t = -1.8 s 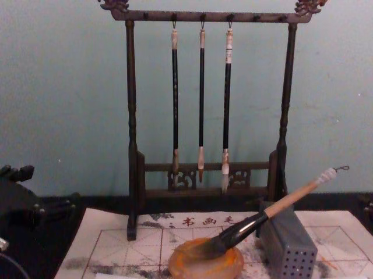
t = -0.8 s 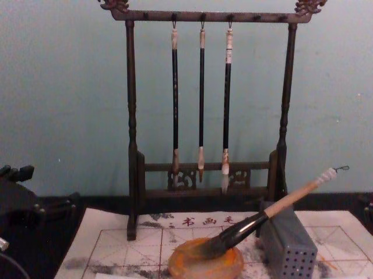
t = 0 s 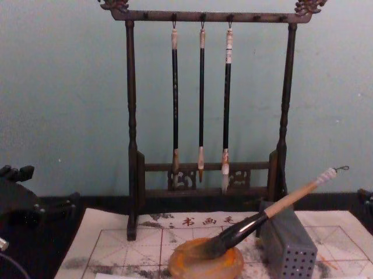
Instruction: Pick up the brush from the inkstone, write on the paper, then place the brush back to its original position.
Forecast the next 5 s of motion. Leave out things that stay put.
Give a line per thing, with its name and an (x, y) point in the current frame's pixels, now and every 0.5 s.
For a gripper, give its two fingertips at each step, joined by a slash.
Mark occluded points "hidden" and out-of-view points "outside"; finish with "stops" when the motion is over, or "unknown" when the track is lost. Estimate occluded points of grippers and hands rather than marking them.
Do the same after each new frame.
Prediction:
robot's right gripper: (362, 193)/outside (354, 181)/outside (337, 179)/(367, 195) (332, 168)/(348, 199) (320, 168)/(333, 200) (308, 166)/(320, 198) (303, 166)/(315, 198) (302, 164)/(314, 197) (302, 164)/(313, 196) (302, 165)/(313, 195) (304, 172)/(310, 189)

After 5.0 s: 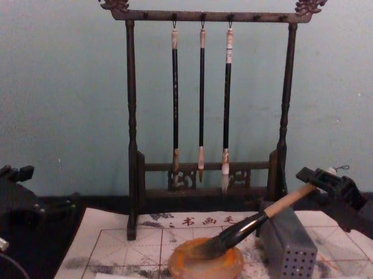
large wooden-handled calligraphy brush: (260, 217) (260, 215) (260, 210) (264, 196) (266, 185) (251, 193) (228, 200) (204, 206) (181, 211) (172, 218) (172, 224)
robot's right gripper: (304, 172)/(310, 189) (308, 178)/(310, 185) (308, 178)/(310, 184) (314, 160)/(316, 167) (318, 140)/(320, 146) (301, 141)/(303, 147) (265, 148)/(268, 152) (235, 150)/(239, 153) (208, 149)/(213, 151) (195, 158)/(200, 159) (195, 165)/(200, 166)

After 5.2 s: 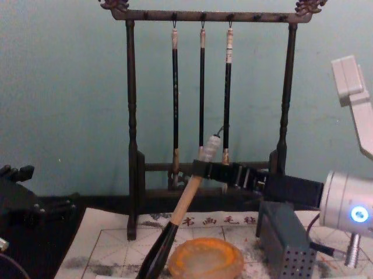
large wooden-handled calligraphy brush: (174, 226) (181, 226) (188, 223) (191, 216) (194, 201) (209, 191) (241, 187) (258, 195) (265, 204) (266, 209) (267, 213)
robot's right gripper: (197, 165)/(202, 166) (207, 165)/(212, 167) (217, 163)/(222, 164) (220, 156)/(224, 158) (224, 143)/(229, 145) (244, 138)/(248, 142) (282, 140)/(286, 145) (300, 149)/(304, 154) (308, 160)/(312, 165) (310, 168)/(314, 173) (311, 173)/(315, 178)

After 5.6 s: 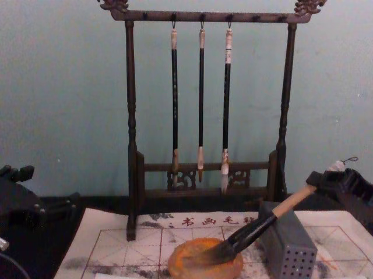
robot's right gripper: (314, 179)/(318, 184) (314, 179)/(318, 184) (311, 177)/(317, 186) (305, 169)/(322, 192) (304, 166)/(325, 195) (308, 166)/(328, 195) (321, 194)/(348, 212) (328, 207)/(367, 208) (326, 210)/(368, 209) stops

